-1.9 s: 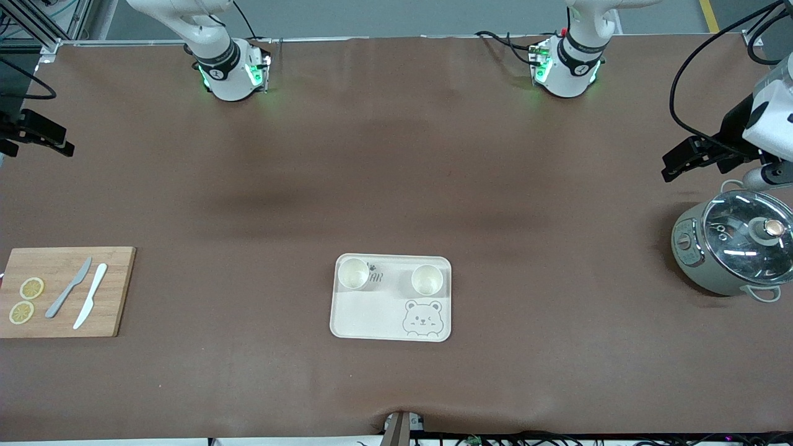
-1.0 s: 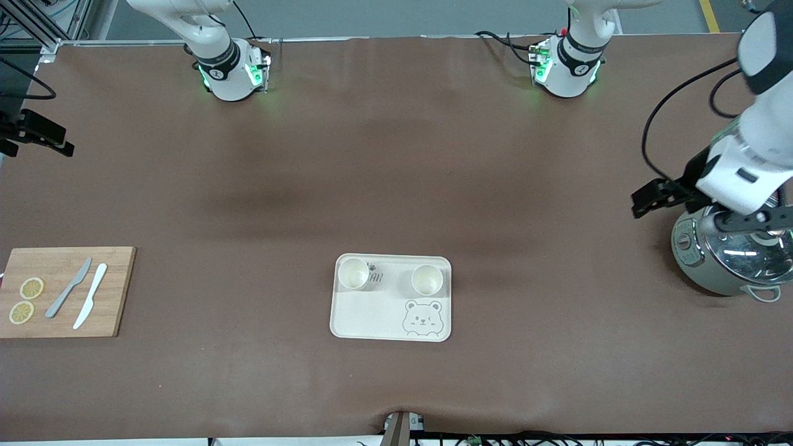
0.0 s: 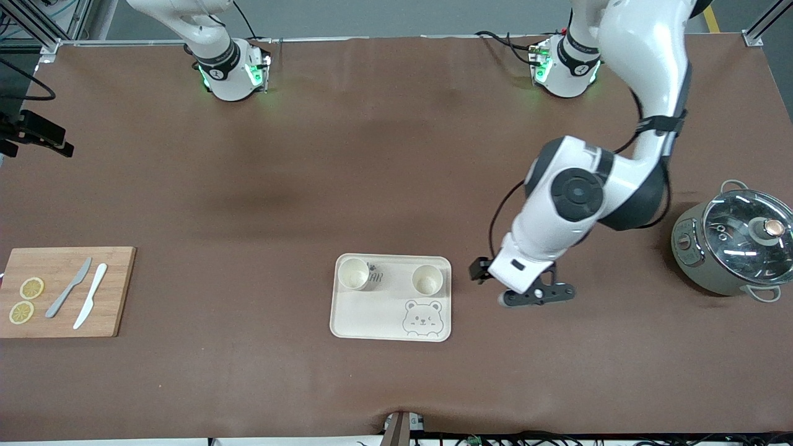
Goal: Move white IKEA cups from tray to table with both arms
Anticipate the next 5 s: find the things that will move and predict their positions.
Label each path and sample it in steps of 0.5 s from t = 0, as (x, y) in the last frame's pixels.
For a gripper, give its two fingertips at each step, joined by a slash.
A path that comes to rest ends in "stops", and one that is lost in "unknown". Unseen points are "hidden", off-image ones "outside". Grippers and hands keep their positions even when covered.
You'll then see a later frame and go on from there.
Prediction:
white cup: (356, 274) (356, 274) (356, 274) (356, 274) (356, 274) (356, 274) (356, 274) (356, 274) (355, 275) (355, 276) (336, 271)
white cup: (426, 280) (426, 280) (426, 280) (424, 282) (452, 289) (483, 285) (517, 272) (551, 259) (567, 252) stops
robot's left gripper: (481, 281)/(521, 277) (432, 297)/(467, 287) (420, 286)/(447, 279) (432, 284)/(434, 283) (442, 290)/(443, 290) (531, 279)/(532, 278) (579, 261)/(580, 260) (573, 252)/(575, 251) (574, 261)/(597, 250) (592, 261)/(626, 245) (611, 264)/(647, 250)
robot's right gripper: (18, 152)/(70, 152) (17, 153)/(69, 153) (32, 171)/(82, 171) (56, 187)/(104, 186) (124, 217)/(167, 219) (184, 250)/(222, 256) (253, 264)/(285, 277) (298, 262)/(329, 276) (324, 260)/(350, 272) (340, 267)/(348, 271) (340, 271)/(340, 271)

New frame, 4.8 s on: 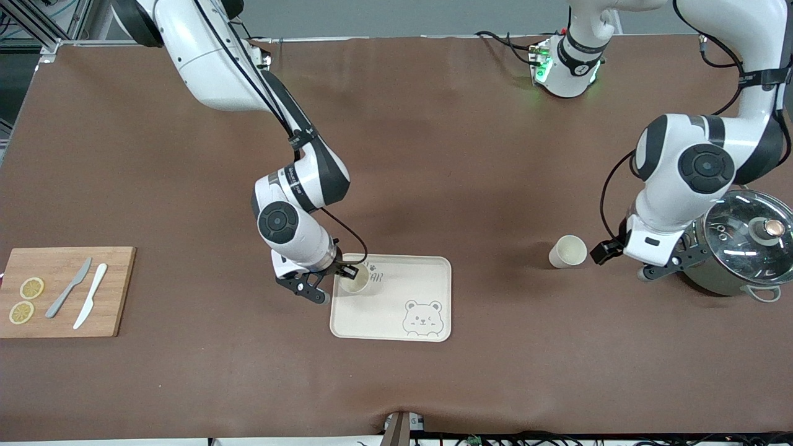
white cup: (354, 278) (305, 261) (257, 245) (208, 229) (181, 216) (186, 213) stops
robot's left gripper: (599, 262)/(635, 248) (629, 267)/(668, 254) (643, 254)/(684, 241) (663, 216)/(711, 207) (673, 156)/(727, 149) (688, 152)/(745, 148) (693, 147)/(750, 143) (691, 132)/(747, 129) (689, 131)/(745, 127) (690, 118)/(747, 115) (692, 109)/(749, 105)
robot's right gripper: (343, 273)/(345, 273) (301, 269)/(302, 269) (226, 251)/(227, 251) (190, 228)/(191, 228) (164, 215)/(165, 215) (170, 214)/(171, 213) (150, 222)/(171, 219) (109, 256)/(148, 249) (60, 247)/(108, 235) (40, 205)/(91, 199) (48, 145)/(99, 139)

